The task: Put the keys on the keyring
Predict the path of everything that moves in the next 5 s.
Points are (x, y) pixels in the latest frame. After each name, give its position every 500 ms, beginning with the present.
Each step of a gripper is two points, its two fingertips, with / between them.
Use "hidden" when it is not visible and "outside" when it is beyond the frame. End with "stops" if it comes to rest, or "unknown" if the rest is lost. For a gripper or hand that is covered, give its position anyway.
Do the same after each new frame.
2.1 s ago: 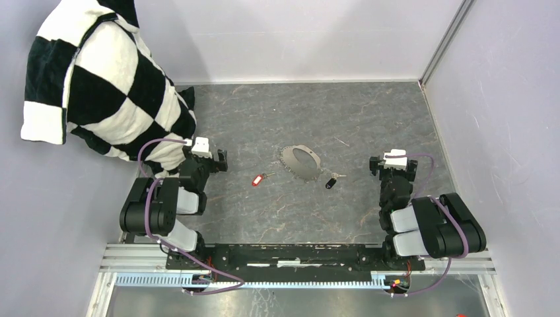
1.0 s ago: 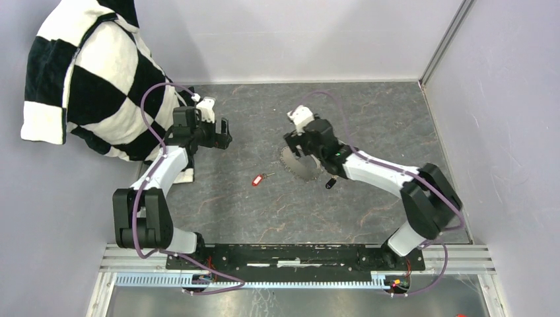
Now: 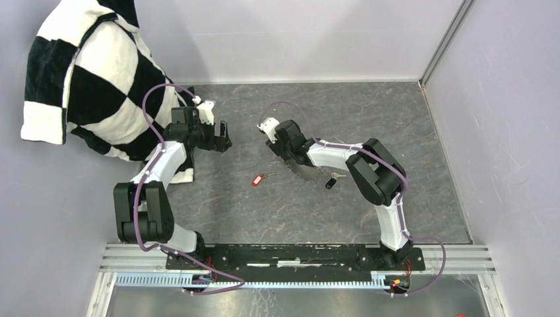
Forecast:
metal plate with keyrings: (300, 162) (300, 163) (300, 163) (299, 164) (299, 164) (298, 165) (297, 167) (293, 171) (286, 179) (277, 188) (270, 196)
robot's left gripper: (211, 140)/(230, 143) (214, 143)/(232, 148) (222, 143)/(235, 161) (232, 148)/(241, 169) (230, 147)/(241, 167) (230, 146)/(240, 166) (230, 148)/(240, 169) (249, 153)/(252, 177) (258, 168)/(262, 182) (266, 185)/(266, 192) (266, 186)/(266, 192)
robot's right gripper: (280, 151)/(285, 146) (279, 150)/(279, 150) (267, 153)/(267, 153) (268, 156)/(276, 144) (270, 154)/(275, 147) (273, 151)/(273, 151) (269, 151)/(269, 151) (270, 164)/(270, 164) (274, 170)/(274, 170) (270, 173)/(270, 173) (267, 179)/(267, 179)

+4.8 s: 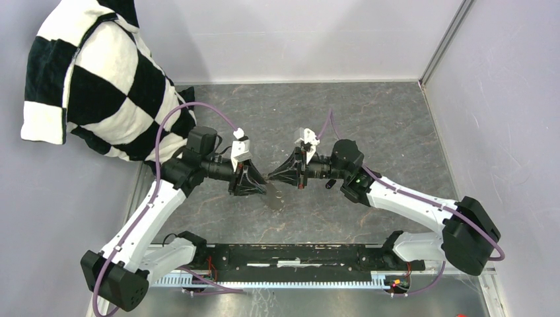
metal plate with keyrings: (272, 194) (267, 198) (262, 203) (261, 204) (261, 203) (261, 202) (262, 201) (262, 201) (263, 201) (262, 202) (261, 205)
robot's left gripper: (267, 184)/(266, 192) (265, 188)/(264, 194) (263, 184)/(263, 191) (260, 186)/(259, 195) (260, 182)/(259, 194) (261, 189)/(261, 189) (259, 188)/(259, 188) (258, 189)/(258, 189) (259, 186)/(259, 186) (257, 190)/(257, 190) (256, 196)/(256, 196)
robot's right gripper: (268, 176)/(268, 176) (266, 180)/(266, 180) (264, 186)/(264, 186) (264, 188)/(264, 188) (262, 188)/(262, 188) (260, 186)/(260, 186) (269, 192)/(272, 168) (271, 199)/(274, 181) (264, 205)/(266, 196) (266, 202)/(268, 190) (259, 199)/(260, 188)

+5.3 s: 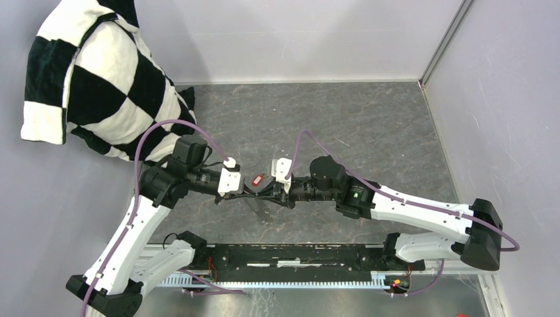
metal plate with keyrings: (260, 207) (263, 205) (266, 202) (264, 206) (259, 208) (261, 208) (263, 212) (267, 217) (271, 217) stops
robot's left gripper: (256, 196)/(256, 196) (255, 185)/(254, 203) (254, 191)/(254, 195) (260, 197)/(259, 204) (260, 193)/(259, 203) (257, 203)/(257, 203) (252, 209)/(252, 209) stops
robot's right gripper: (258, 195)/(258, 194) (260, 192)/(260, 192) (266, 192)/(266, 192) (262, 191)/(262, 191) (260, 193)/(260, 193) (259, 199)/(259, 199) (269, 213)/(272, 182) (270, 213)/(266, 194) (271, 210)/(271, 210) (271, 209)/(271, 209) (272, 213)/(272, 213)

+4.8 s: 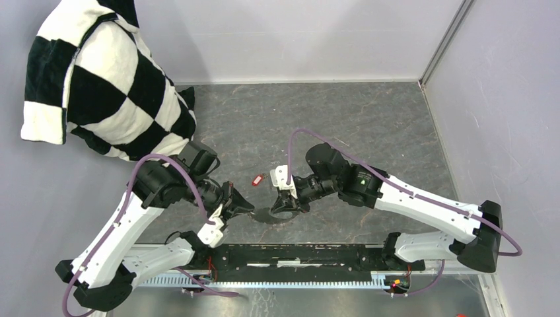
robot's left gripper: (252, 210)/(252, 210) (253, 210)/(253, 210) (256, 210)/(256, 210) (256, 211)/(256, 211) (259, 205)/(257, 210) (259, 207)/(258, 210) (266, 199)/(261, 214) (267, 206)/(267, 206) (263, 203)/(262, 206) (259, 209)/(259, 210) (260, 204)/(255, 215)

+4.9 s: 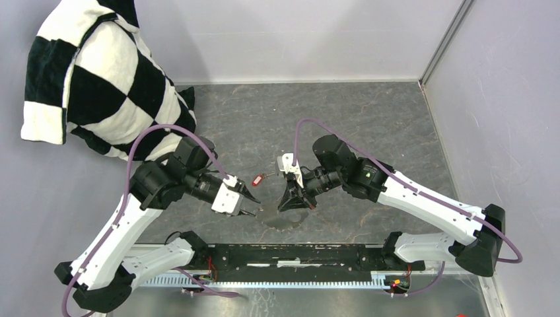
metal plate with keyrings: (283, 216) (283, 215) (282, 214) (281, 213) (281, 214) (280, 218) (279, 221) (279, 220) (277, 216) (272, 217) (271, 223)
robot's left gripper: (260, 204)/(255, 215) (262, 205)/(260, 209) (259, 204)/(259, 204) (257, 204)/(257, 204) (256, 203)/(256, 203) (255, 206)/(255, 206) (254, 206)/(254, 206) (254, 200)/(254, 200) (252, 193)/(252, 193) (249, 189)/(249, 189) (256, 184)/(246, 196)
robot's right gripper: (279, 208)/(279, 208) (278, 206)/(278, 206) (277, 205)/(277, 205) (277, 205)/(277, 205) (276, 206)/(276, 206) (276, 210)/(276, 210) (275, 211)/(275, 211) (273, 208)/(273, 208) (269, 204)/(269, 204) (264, 201)/(264, 201) (269, 210)/(269, 210)

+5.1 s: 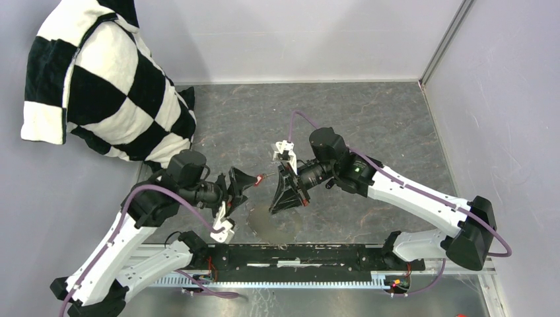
metal plate with keyrings: (271, 224) (273, 225) (273, 227) (273, 227) (273, 227) (274, 223) (276, 215) (278, 212) (276, 216) (274, 220) (272, 223)
robot's left gripper: (257, 181)/(248, 198) (256, 195)/(252, 207) (256, 199)/(254, 209) (258, 199)/(258, 203) (257, 205)/(256, 205) (256, 201)/(256, 201) (254, 195)/(254, 195) (253, 194)/(247, 202) (255, 191)/(251, 205) (258, 195)/(256, 206) (257, 199)/(255, 208)
robot's right gripper: (270, 211)/(270, 211) (273, 211)/(273, 211) (273, 212)/(273, 212) (272, 211)/(272, 211) (272, 211)/(272, 211) (273, 207)/(273, 207) (272, 201)/(272, 201) (272, 200)/(272, 200) (274, 208)/(274, 208) stops

